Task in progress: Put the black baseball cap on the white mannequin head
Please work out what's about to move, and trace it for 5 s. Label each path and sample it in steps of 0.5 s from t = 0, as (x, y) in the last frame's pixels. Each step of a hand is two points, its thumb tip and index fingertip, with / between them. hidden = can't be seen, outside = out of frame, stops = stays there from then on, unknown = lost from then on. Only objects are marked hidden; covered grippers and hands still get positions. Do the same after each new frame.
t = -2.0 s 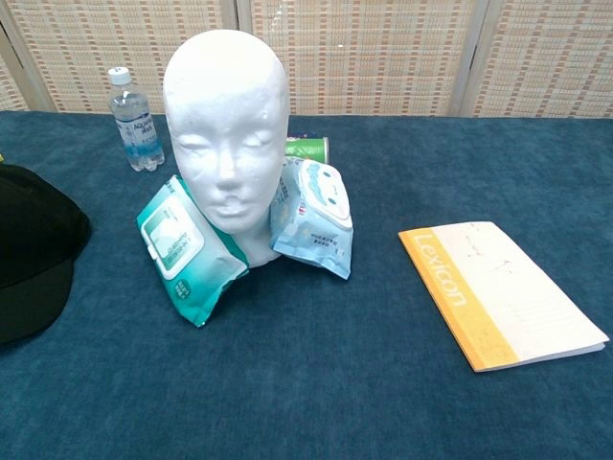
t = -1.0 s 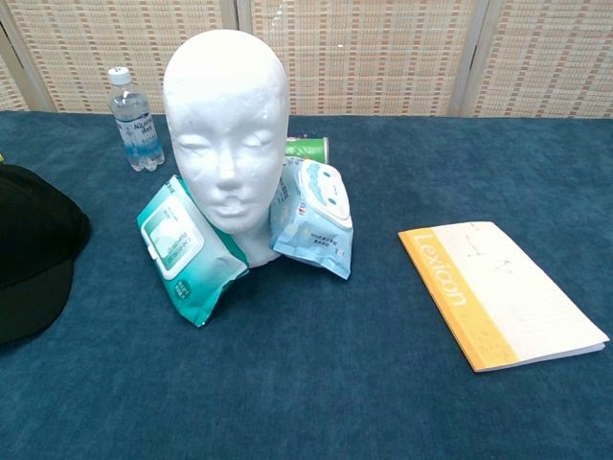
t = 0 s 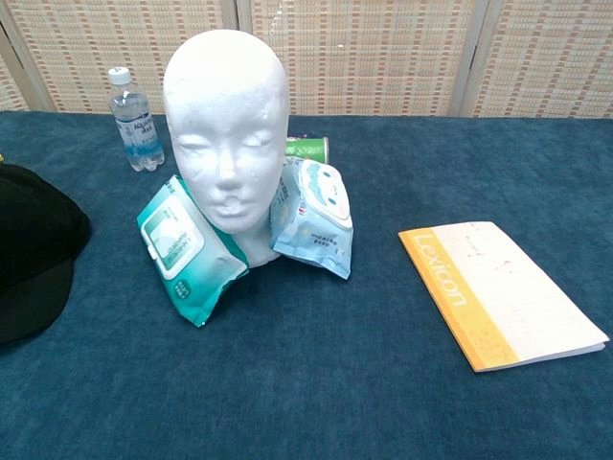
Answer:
black baseball cap: (11, 251) (10, 216) (10, 216) (10, 216) (10, 216) (10, 216) (10, 215) (8, 212) (10, 198) (10, 180) (10, 172)

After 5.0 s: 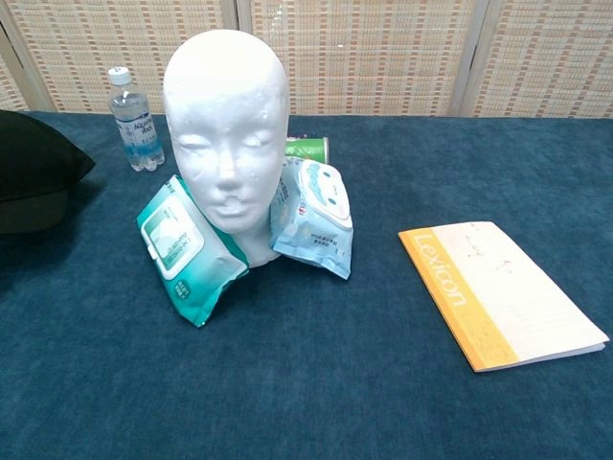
black baseball cap: (10, 172) (9, 162) (8, 156) (6, 151) (4, 144) (11, 136) (40, 96) (54, 50) (87, 22) (140, 3) (180, 3)

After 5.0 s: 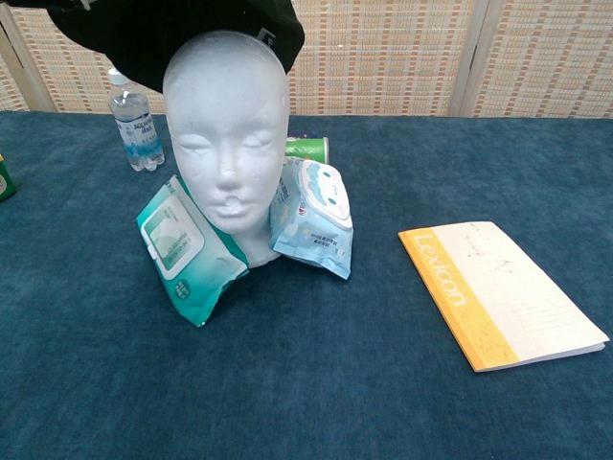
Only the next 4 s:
black baseball cap: (180, 3) (213, 15) (229, 45) (231, 70) (232, 82) (227, 88) (219, 94) stops
left robot hand: outside (178, 3)/(172, 0) (203, 82)/(200, 65) (187, 131)/(187, 116) (159, 135)/(174, 111) (137, 138)/(174, 84) (109, 151)/(147, 59) (59, 180)/(82, 57) outside

